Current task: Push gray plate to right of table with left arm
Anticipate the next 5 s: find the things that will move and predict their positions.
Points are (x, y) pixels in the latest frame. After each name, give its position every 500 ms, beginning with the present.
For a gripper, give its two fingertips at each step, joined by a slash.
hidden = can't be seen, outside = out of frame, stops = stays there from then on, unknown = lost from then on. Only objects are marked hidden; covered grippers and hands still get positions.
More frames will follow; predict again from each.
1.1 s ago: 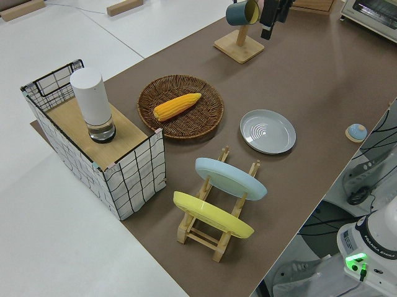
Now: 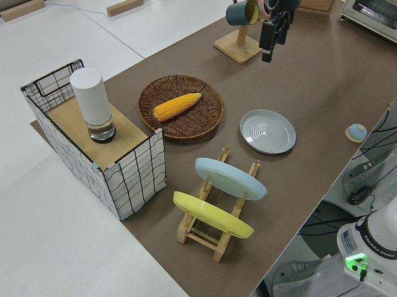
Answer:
gray plate: (268, 132) (268, 132) (268, 132) (268, 132) (269, 132) (271, 133) (276, 128) (281, 121) (287, 114) (299, 104) (311, 93)
black robot gripper: (266, 61)/(280, 43) (257, 98)/(270, 78) (256, 126)/(269, 107) (256, 154)/(269, 135) (257, 157)/(266, 144) (259, 154)/(263, 148) (264, 148)/(266, 144) (271, 140)/(273, 136) (277, 132)/(279, 129) (292, 121)/(293, 117) (306, 110)/(308, 106)

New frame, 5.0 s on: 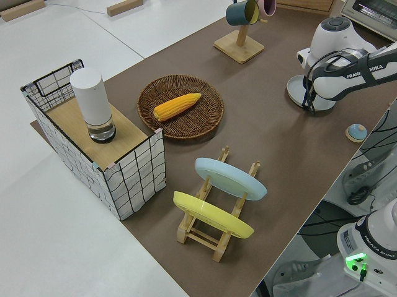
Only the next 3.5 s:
gray plate: (311, 93) (316, 85) (322, 77) (326, 70) (328, 67) stops
black robot gripper: (306, 110)/(308, 106) (312, 101)/(314, 97) (319, 93)/(320, 89) (324, 85)/(327, 81) (325, 83)/(331, 74) (324, 81)/(334, 68) (319, 81)/(330, 66) (300, 80)/(310, 62)

